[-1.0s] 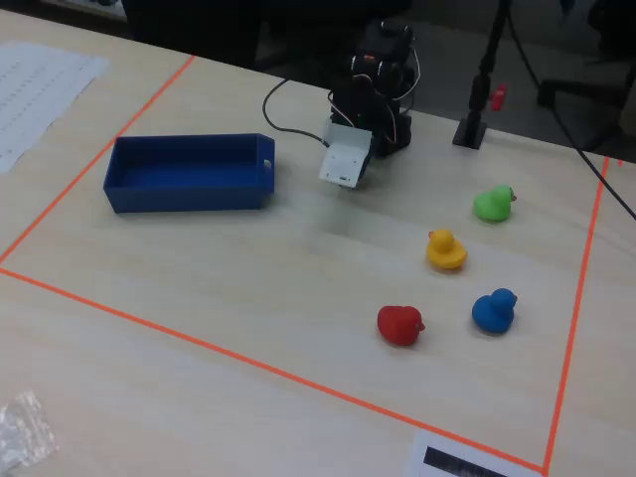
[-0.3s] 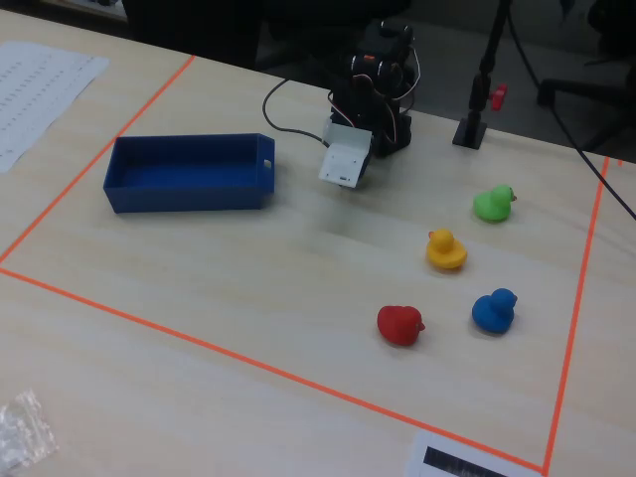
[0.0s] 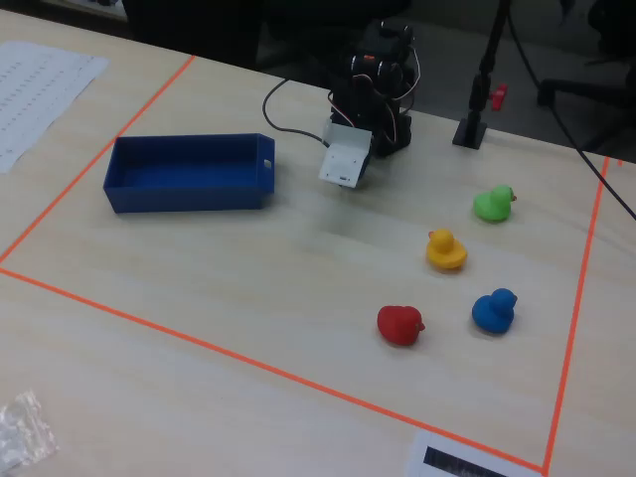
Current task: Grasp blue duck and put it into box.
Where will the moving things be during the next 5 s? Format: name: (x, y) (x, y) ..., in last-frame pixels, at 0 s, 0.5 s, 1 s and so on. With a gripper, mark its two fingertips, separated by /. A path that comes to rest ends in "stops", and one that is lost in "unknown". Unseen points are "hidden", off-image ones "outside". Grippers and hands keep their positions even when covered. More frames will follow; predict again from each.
blue rubber duck: (494, 311) (494, 311) (494, 311) (494, 311) (494, 311) (494, 311) (494, 311) (490, 312) (483, 316) (394, 270) (253, 189)
gripper: (344, 187)/(344, 188) (344, 187)/(344, 188) (344, 187)/(344, 188) (344, 188)/(347, 189) (366, 181)/(369, 181) (443, 247)/(492, 242) (490, 301)/(539, 293) (478, 328)/(526, 321) (461, 329)/(501, 326) (440, 322)/(448, 322) (229, 164)/(235, 167)

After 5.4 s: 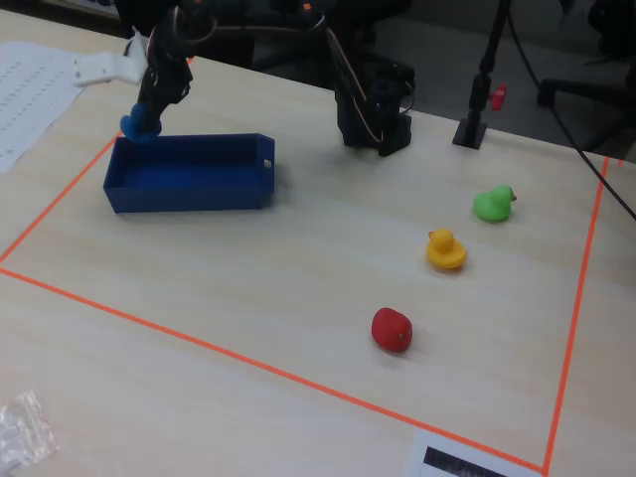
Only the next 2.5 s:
blue rubber duck: (140, 124) (152, 145) (164, 165) (171, 178) stops
gripper: (140, 125)/(140, 128) (163, 158)/(164, 161) (169, 153)/(176, 175) (308, 188)/(308, 189) (348, 190)/(348, 190) (344, 189)/(348, 190)

